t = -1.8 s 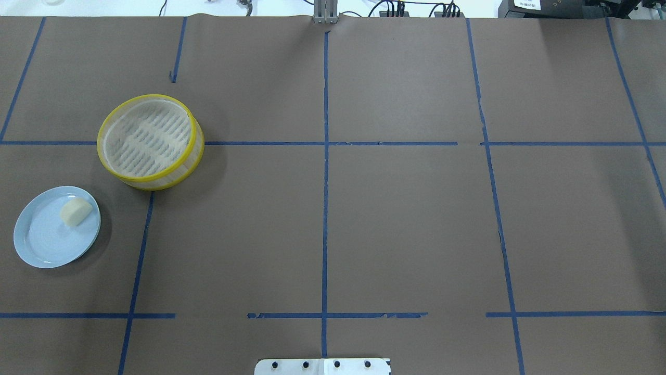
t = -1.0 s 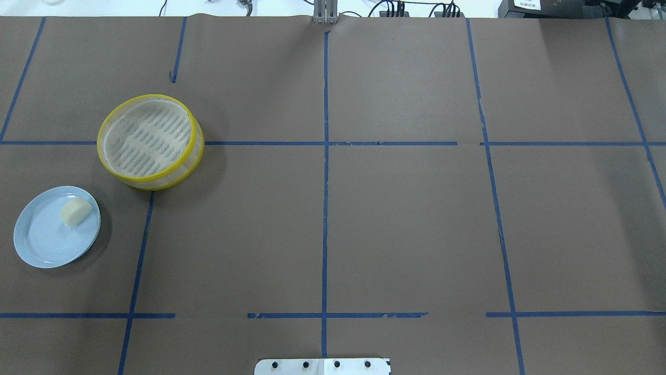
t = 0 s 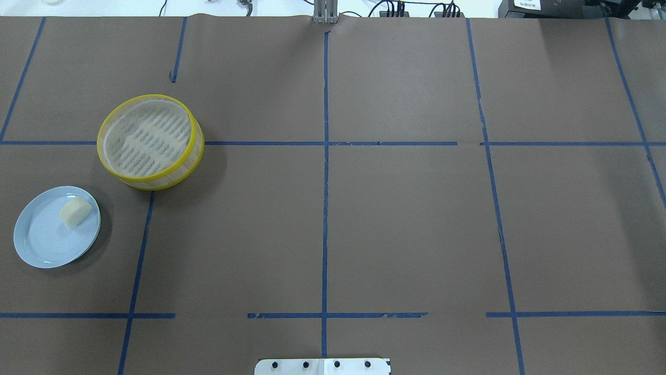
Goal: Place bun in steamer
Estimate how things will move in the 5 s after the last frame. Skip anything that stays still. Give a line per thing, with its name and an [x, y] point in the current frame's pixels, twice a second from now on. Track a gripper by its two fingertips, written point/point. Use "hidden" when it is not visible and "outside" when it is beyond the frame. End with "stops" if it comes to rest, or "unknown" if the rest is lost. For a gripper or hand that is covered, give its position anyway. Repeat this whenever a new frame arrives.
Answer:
robot's left gripper: outside outside outside/[36, 178] [29, 198]/[70, 202] [45, 206]/[84, 211] [49, 206]/[86, 211] [49, 207]/[86, 213] [52, 207]/[86, 213] [57, 205]/[90, 211] [60, 207]/[89, 212] [69, 209]/[85, 212]

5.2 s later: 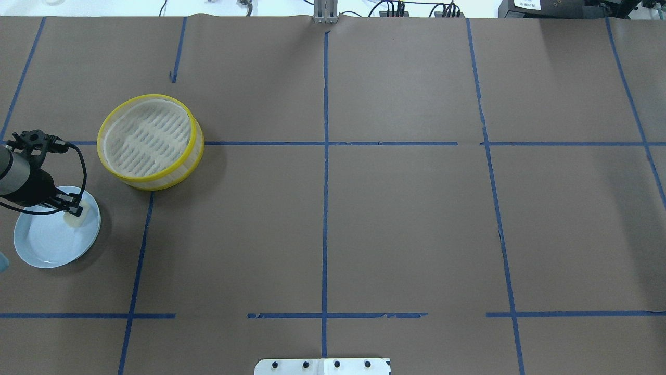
white bun: [77, 214] [73, 214] [47, 181] [70, 137] [123, 122] [144, 130] [143, 136] [150, 142] [153, 144] stops
robot's left gripper: [74, 211]/[83, 212] [74, 212]/[79, 212] [45, 186]/[51, 187] [59, 130]/[66, 131] [125, 118]/[131, 119] [145, 131]/[150, 131] [141, 135]/[147, 136] [144, 141]/[153, 142] [140, 141]/[159, 143] [124, 126]/[160, 130] [31, 76]/[74, 82]

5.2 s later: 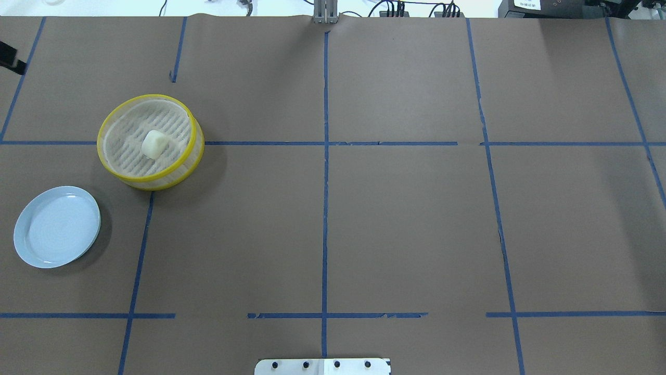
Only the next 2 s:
robot's left gripper: outside/[23, 72] outside outside outside outside

